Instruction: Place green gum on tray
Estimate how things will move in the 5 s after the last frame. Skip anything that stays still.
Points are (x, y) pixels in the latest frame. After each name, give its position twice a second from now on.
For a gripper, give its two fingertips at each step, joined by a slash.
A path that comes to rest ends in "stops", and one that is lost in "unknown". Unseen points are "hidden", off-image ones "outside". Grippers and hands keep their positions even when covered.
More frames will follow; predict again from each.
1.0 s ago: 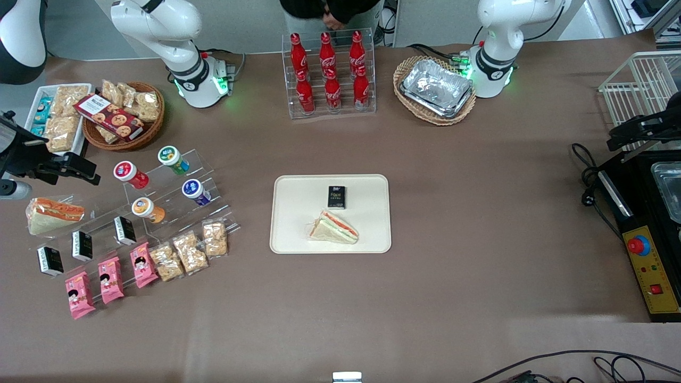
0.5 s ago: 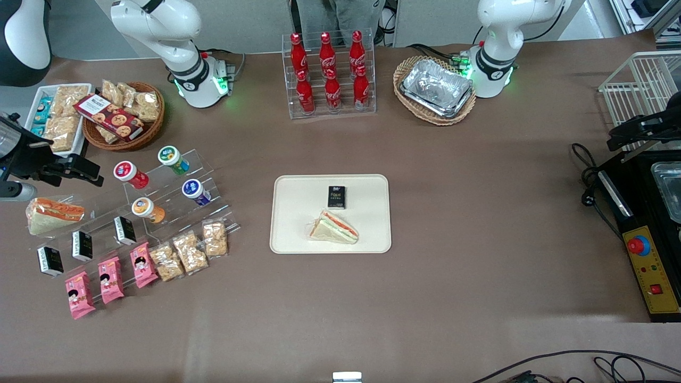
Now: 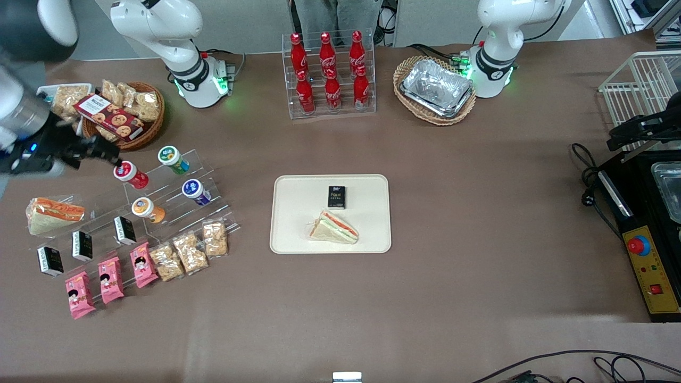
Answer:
green gum bottle: (173, 160) (173, 160) (173, 160) (173, 160) (173, 160) (174, 160) (175, 161) (187, 155) (206, 146) (227, 138) hidden
gripper: (81, 167)/(120, 165) (107, 127)/(142, 125) (119, 126)/(153, 124) (142, 144)/(172, 142) (159, 158)/(187, 156) (162, 160)/(189, 159) (167, 162)/(184, 160) (153, 158)/(172, 156) (123, 134)/(145, 131) (213, 131)/(236, 131) (267, 172)/(287, 171)

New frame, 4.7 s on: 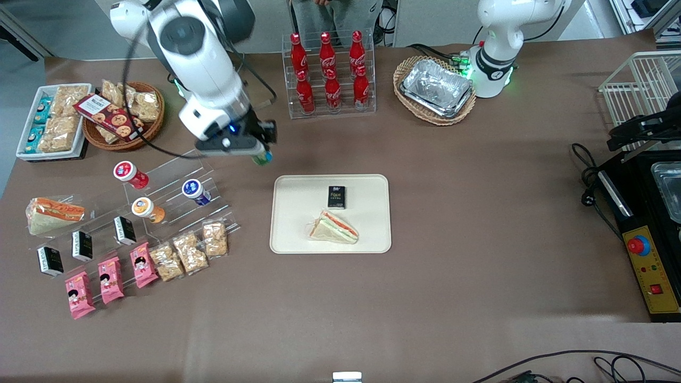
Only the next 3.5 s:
green gum bottle: (260, 155) hidden hidden hidden hidden hidden hidden (293, 196)
gripper: (248, 150)/(269, 149) (281, 182)/(299, 182) (285, 193)/(303, 192) (287, 197)/(304, 196) (283, 198)/(306, 197) (273, 202)/(302, 202) (215, 183)/(249, 180) (93, 179)/(132, 176)

